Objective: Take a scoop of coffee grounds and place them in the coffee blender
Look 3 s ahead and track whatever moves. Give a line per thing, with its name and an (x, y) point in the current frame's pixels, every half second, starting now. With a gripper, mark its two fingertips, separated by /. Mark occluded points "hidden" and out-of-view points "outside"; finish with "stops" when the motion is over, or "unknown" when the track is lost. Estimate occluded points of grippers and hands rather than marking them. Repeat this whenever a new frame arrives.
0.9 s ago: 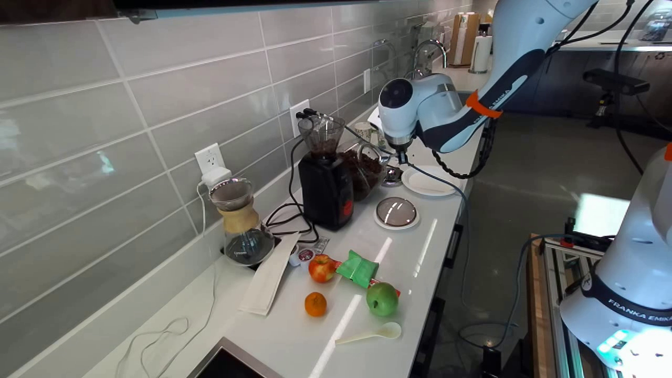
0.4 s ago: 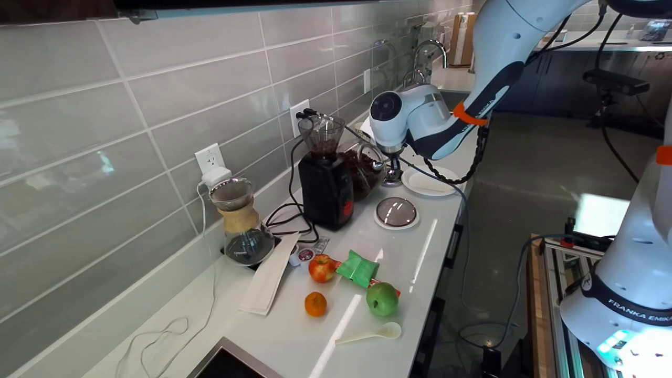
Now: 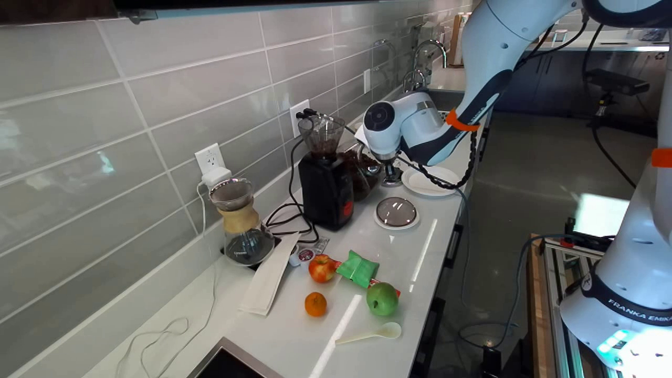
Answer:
gripper: (388, 163)/(388, 164) (385, 166)/(386, 168) (380, 163)/(384, 177) (380, 164)/(385, 187) (389, 158)/(392, 181) (389, 131)/(388, 155) (388, 99)/(380, 124)

